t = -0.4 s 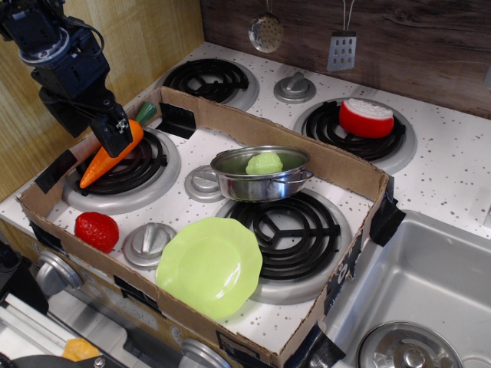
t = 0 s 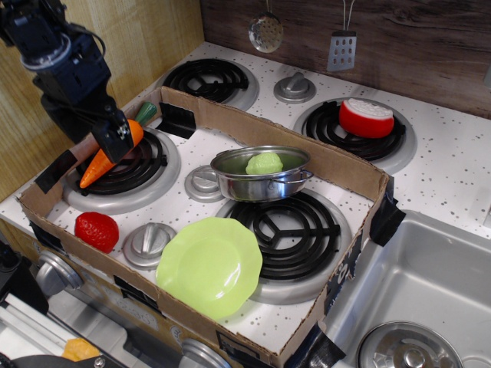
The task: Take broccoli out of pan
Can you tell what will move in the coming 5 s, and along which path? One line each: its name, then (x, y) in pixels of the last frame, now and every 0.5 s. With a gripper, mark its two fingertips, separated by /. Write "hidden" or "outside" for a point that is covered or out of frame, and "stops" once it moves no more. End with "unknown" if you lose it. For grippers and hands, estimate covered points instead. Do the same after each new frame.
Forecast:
green toy broccoli: (265, 166) (265, 166) (265, 166) (265, 166) (265, 166) (265, 166) (265, 166) (265, 166) (266, 164) (259, 135) (212, 131)
black robot gripper: (78, 143)/(117, 163) (117, 135)/(163, 149) (156, 128)/(209, 135) (190, 127)/(249, 128) (211, 144)/(269, 143) (228, 157)/(285, 153) (236, 176)/(291, 170) (239, 185)/(293, 177) (242, 182)/(292, 175) (235, 151)/(283, 146) (188, 149)/(237, 145)

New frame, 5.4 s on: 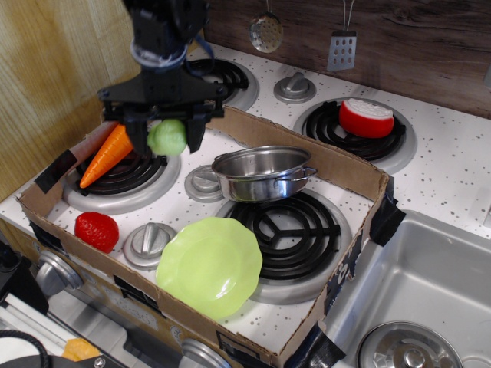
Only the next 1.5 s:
green toy broccoli: (167, 137) (163, 170) (173, 187) (180, 208)
black robot gripper: (143, 156)/(193, 153) (138, 188)/(189, 183) (150, 205)/(196, 199) (142, 205)/(201, 199)

